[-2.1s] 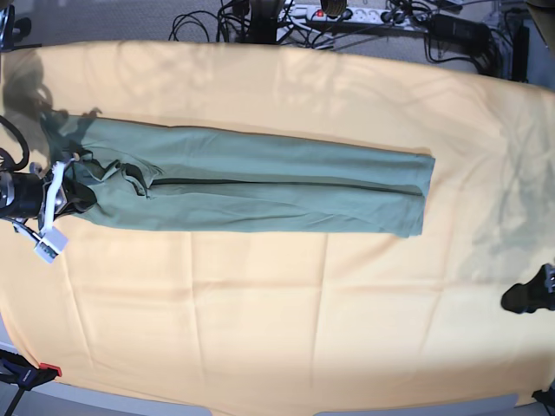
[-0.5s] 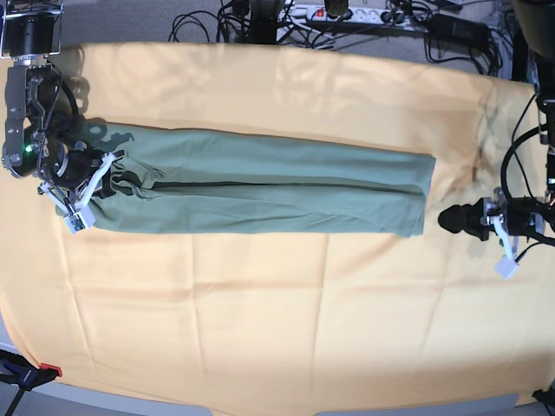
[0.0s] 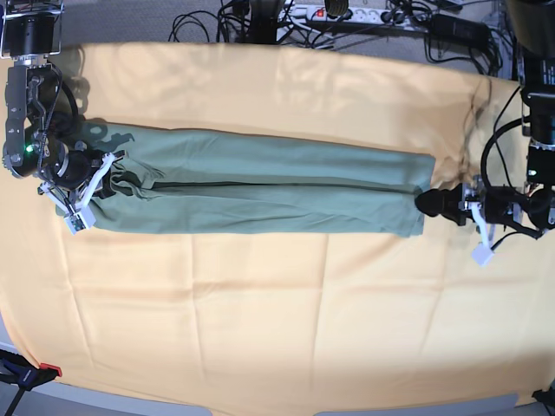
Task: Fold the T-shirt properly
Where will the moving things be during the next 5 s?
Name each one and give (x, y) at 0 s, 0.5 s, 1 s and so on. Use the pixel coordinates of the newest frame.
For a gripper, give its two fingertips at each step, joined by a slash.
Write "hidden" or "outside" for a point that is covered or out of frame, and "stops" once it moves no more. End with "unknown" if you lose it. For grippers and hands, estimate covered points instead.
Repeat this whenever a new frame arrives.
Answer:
green T-shirt: (238, 183) (238, 183) (238, 183) (239, 185) (226, 184) (199, 184) (189, 182) (184, 182) stops
robot's left gripper: (431, 206)/(420, 206) (407, 208)/(396, 209) (399, 207)/(397, 207) (402, 211)/(400, 211) (368, 231)/(366, 230) (292, 218)/(291, 217) (249, 197)/(246, 191) (257, 223)/(257, 223) (304, 238)/(304, 238) (277, 214)/(276, 214) (237, 184)/(237, 184)
robot's right gripper: (121, 181)/(120, 182) (121, 181)/(120, 181) (121, 181)/(120, 182) (121, 181)/(120, 181) (122, 181)/(121, 182) (122, 182)/(121, 182) (123, 181)/(122, 182) (123, 185)/(122, 186) (119, 220)/(118, 221) stops

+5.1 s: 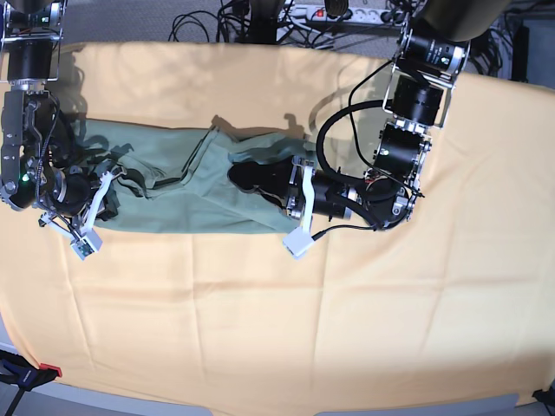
green T-shirt: (182, 179) (182, 179) (182, 179) (182, 179) (182, 179) (184, 179) (180, 178) (171, 179) (187, 184) (219, 184) (228, 179)
robot's left gripper: (236, 179)/(236, 178) (268, 219)/(268, 218) (328, 241)/(328, 240) (348, 240)/(347, 239) (347, 240)/(347, 240) (346, 241)/(346, 241) (346, 241)/(346, 241) (349, 241)/(348, 241) (349, 241)/(349, 241) (349, 241)/(348, 241) (354, 241)/(354, 241)
robot's right gripper: (118, 220)/(117, 220) (113, 258)/(112, 258) (22, 260)/(3, 255) (36, 187)/(15, 180) (62, 173)/(47, 163) (83, 165)/(73, 159) (93, 171)/(90, 171) (59, 192)/(55, 193) (112, 209)/(107, 212) (234, 182)/(230, 186) (294, 164)/(265, 201)

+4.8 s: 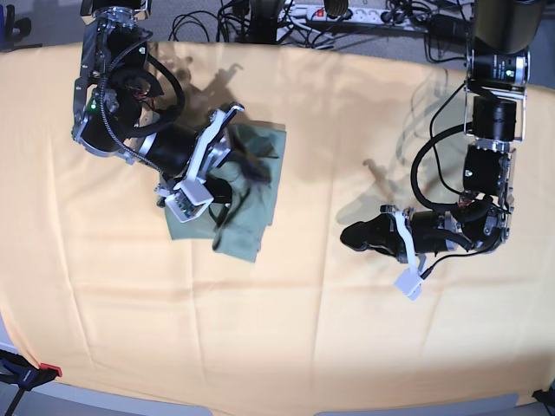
green T-shirt: (225, 184) (232, 171) (236, 163) (235, 164) (234, 175) (234, 198) (231, 202) (228, 200) stops
robot's left gripper: (349, 241)/(348, 241) (372, 258)/(372, 258) (322, 190)/(322, 190) (236, 134)/(236, 134) (243, 119)/(243, 118) (264, 184)/(264, 183) (255, 246)/(254, 246) (289, 285)/(289, 285) (305, 248)/(305, 248) (329, 220)/(329, 220) (356, 190)/(356, 189)
robot's right gripper: (268, 182)/(252, 201) (279, 208)/(247, 246) (202, 279)/(201, 280) (206, 261)/(205, 262) (207, 246)/(206, 246) (205, 214)/(205, 215) (175, 228)/(174, 228) (153, 176)/(152, 176) (177, 152)/(177, 153) (138, 172)/(138, 172) (109, 140)/(108, 141)

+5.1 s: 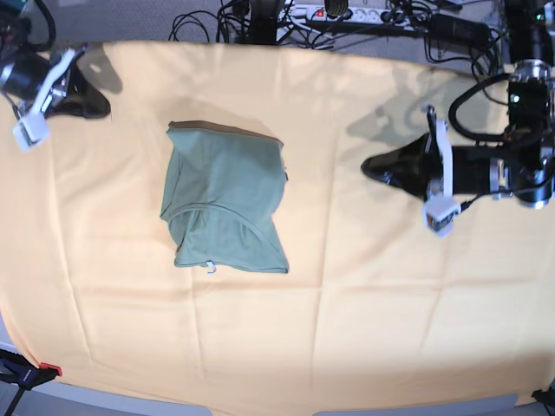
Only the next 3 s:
robot's left gripper: (368, 171)/(367, 170) (413, 73)/(412, 73) outside outside (354, 9)/(353, 9) (316, 16)/(316, 15) (314, 12)/(314, 12)
robot's right gripper: (106, 119)/(105, 120) (112, 29)/(111, 29) outside outside outside (219, 6)/(218, 6) outside

